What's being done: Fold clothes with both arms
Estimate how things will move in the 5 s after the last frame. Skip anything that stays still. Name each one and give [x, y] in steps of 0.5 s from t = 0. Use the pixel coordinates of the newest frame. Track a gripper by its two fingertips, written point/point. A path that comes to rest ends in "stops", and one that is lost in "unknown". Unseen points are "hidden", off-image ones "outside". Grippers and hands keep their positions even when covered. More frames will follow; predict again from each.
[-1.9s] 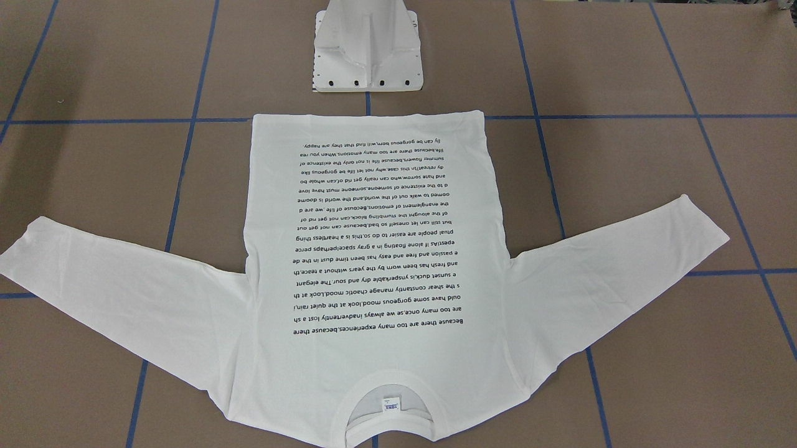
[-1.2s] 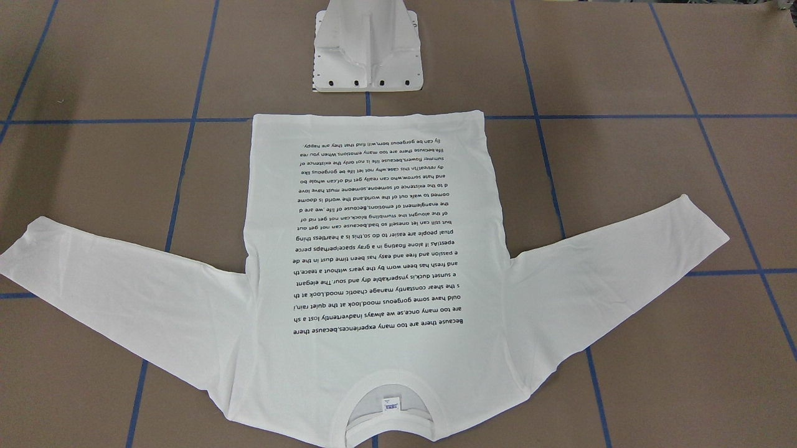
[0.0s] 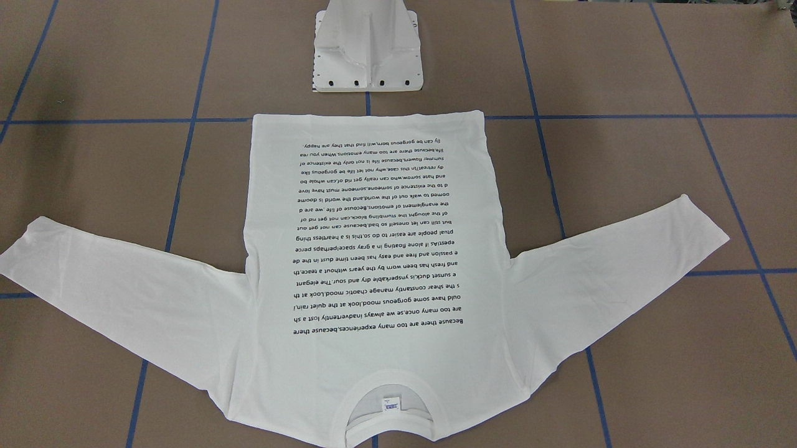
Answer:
white long-sleeve shirt with black text: [370, 283] [370, 283] [370, 283] [370, 283] [370, 283] [370, 283] [372, 283] [386, 284] [397, 284] [404, 283] [407, 281]
robot's right gripper: outside [22, 221]/outside [40, 227]/[5, 228] [48, 227]/[15, 228] [50, 230]/[25, 230] [40, 232]/[39, 232] [45, 239]/[44, 239] [142, 269]/[141, 269] [287, 282]/[286, 282] [403, 275]/[402, 275] [449, 263]/[448, 263]

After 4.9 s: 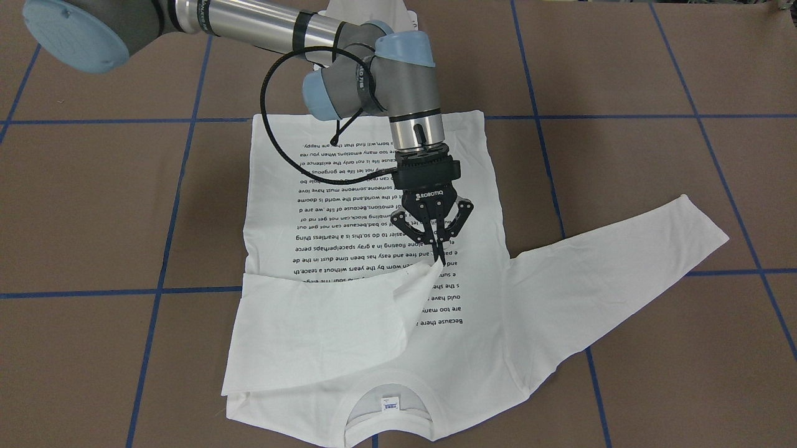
robot's left gripper: outside outside outside outside outside outside/[790, 158] outside/[750, 182] [756, 210]/[710, 200] [717, 210]/[675, 197] [700, 205]/[665, 194] [693, 203]/[670, 196]
robot's right gripper: [440, 264]/[439, 264] [457, 253]/[456, 253] [473, 233]/[470, 234] [501, 221]/[460, 228] [460, 261]/[408, 261] [364, 266]/[307, 268] [214, 254]/[154, 263] [135, 237]/[72, 249] [129, 236]/[66, 248] stops

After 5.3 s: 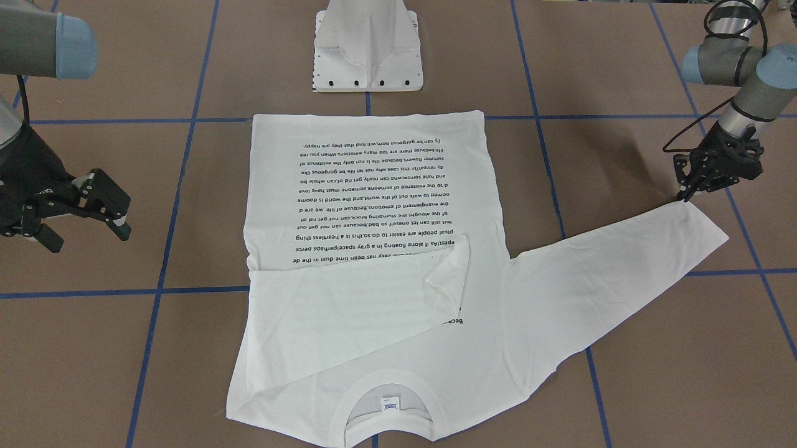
white long-sleeve shirt with black text: [408, 280] [404, 281] [400, 282] [394, 282] [385, 281] [376, 280] stops
robot's left gripper: [686, 201]/[677, 198] [683, 207]/[683, 207] [673, 227]/[672, 227] [553, 252]/[552, 252] [393, 270]/[393, 270] [303, 228]/[301, 228] [316, 216]/[284, 205] [386, 215]/[340, 194] [488, 209]/[441, 182] [517, 205]/[469, 176] [519, 205]/[472, 176]
robot's right gripper: [127, 236]/[64, 248] [127, 235]/[64, 247] [127, 235]/[64, 247] [127, 236]/[64, 247] [126, 237]/[63, 248] [126, 238]/[63, 249] [129, 241]/[66, 251] [202, 244]/[143, 250] [291, 269]/[237, 266] [320, 274]/[272, 265] [319, 272]/[271, 262]

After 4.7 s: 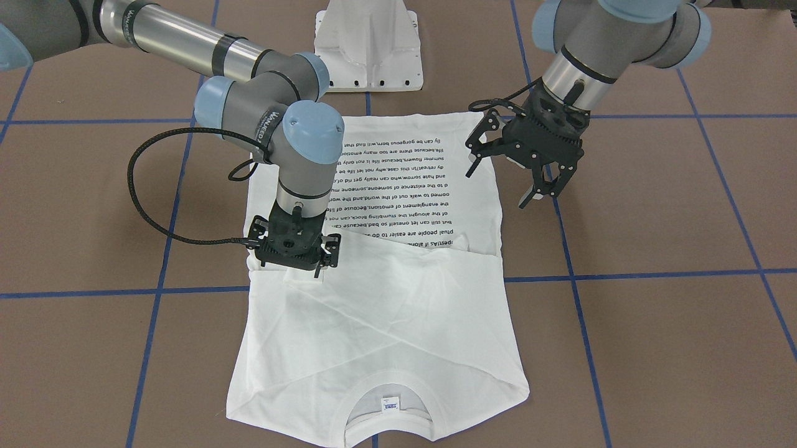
robot's left gripper: [518, 205]/[471, 176] [521, 204]/[474, 175] [523, 202]/[476, 174] [524, 202]/[476, 175] [525, 203]/[477, 176] [524, 203]/[477, 175] [524, 202]/[476, 175] [525, 199]/[477, 171] [554, 182]/[507, 158] [578, 139]/[533, 123] [531, 114]/[493, 106]
robot's right gripper: [315, 273]/[267, 263] [325, 275]/[278, 264] [330, 273]/[285, 263] [328, 270]/[285, 259] [315, 268]/[272, 255] [279, 258]/[235, 245] [234, 251]/[186, 242] [242, 217]/[187, 215] [250, 163]/[194, 162] [276, 135]/[230, 136] [276, 110]/[234, 110]

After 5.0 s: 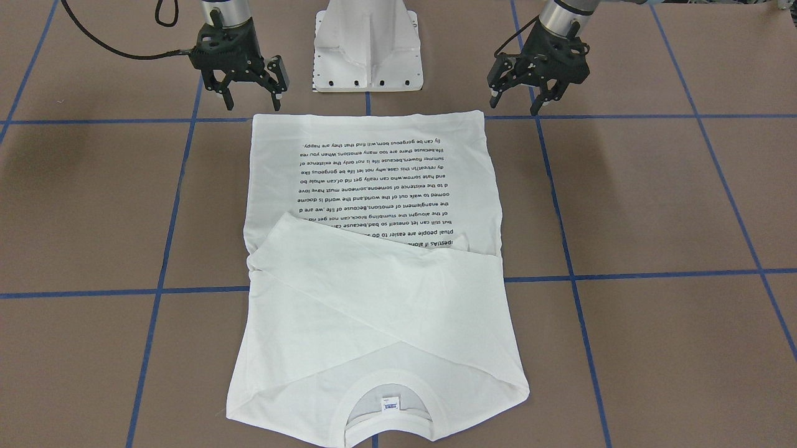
robot's left gripper: [531, 114]/[493, 106] [501, 117]/[473, 115] [496, 118]/[474, 117] [488, 116]/[470, 115] [484, 116]/[466, 115] [477, 117]/[473, 116] [472, 114]/[471, 114] [467, 108]/[466, 108] [470, 111]/[469, 111] stops
robot's right gripper: [277, 110]/[234, 110] [274, 109]/[231, 108] [274, 109]/[231, 108] [274, 109]/[231, 108] [274, 109]/[231, 108] [273, 110]/[231, 109] [268, 111]/[226, 109] [269, 115]/[230, 114] [263, 113]/[232, 112] [268, 115]/[243, 115] [273, 119]/[252, 119]

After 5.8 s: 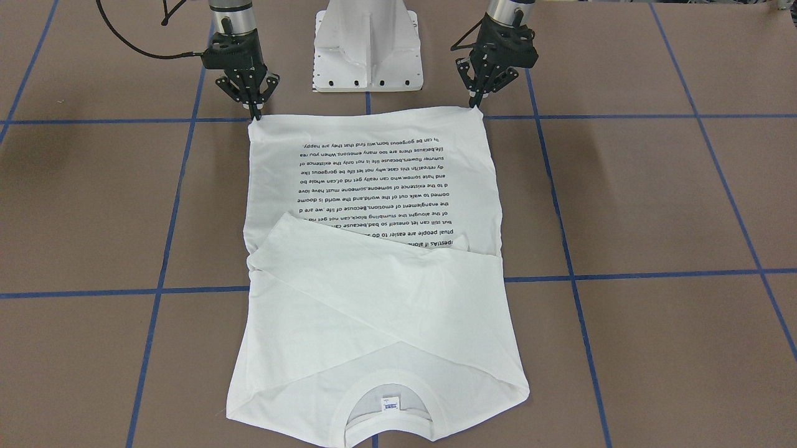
white long-sleeve shirt with black text: [375, 277] [373, 224] [372, 197] [376, 225] [380, 253] [382, 261] [383, 265] stops
robot's left gripper: [474, 107]/[473, 107] [479, 46]/[478, 46] [479, 31]/[478, 31] [521, 99]/[519, 98] [536, 172]/[535, 172] [532, 237]/[531, 237] [520, 280]/[519, 280] [525, 283]/[514, 283] [543, 227]/[497, 220] [519, 194]/[479, 188] [497, 185]/[469, 181]
robot's right gripper: [258, 120]/[257, 120] [237, 70]/[236, 70] [228, 51]/[226, 50] [233, 99]/[231, 99] [236, 175]/[234, 175] [237, 242]/[236, 242] [243, 291]/[242, 290] [246, 296]/[233, 294] [263, 287]/[210, 282] stops

